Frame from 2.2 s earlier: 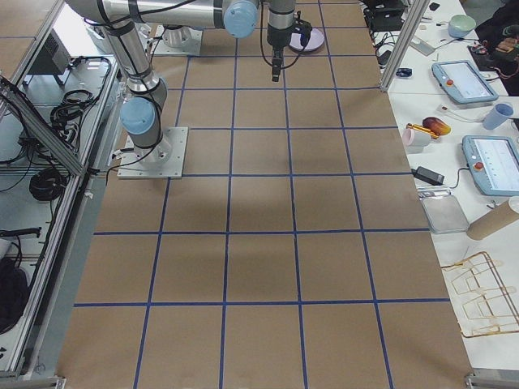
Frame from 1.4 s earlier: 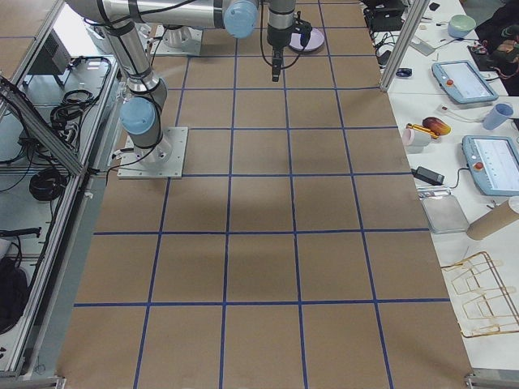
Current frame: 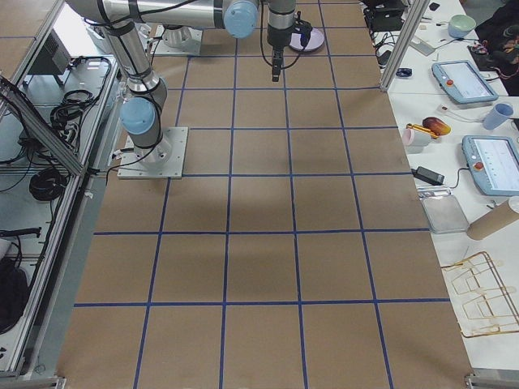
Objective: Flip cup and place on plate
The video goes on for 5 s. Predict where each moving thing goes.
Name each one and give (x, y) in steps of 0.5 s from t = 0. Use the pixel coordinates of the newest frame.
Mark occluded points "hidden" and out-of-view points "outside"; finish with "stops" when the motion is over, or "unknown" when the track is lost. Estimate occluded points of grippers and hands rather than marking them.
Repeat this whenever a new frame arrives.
pale teal cup: hidden hidden hidden hidden hidden hidden hidden (308, 16) (308, 25) stops

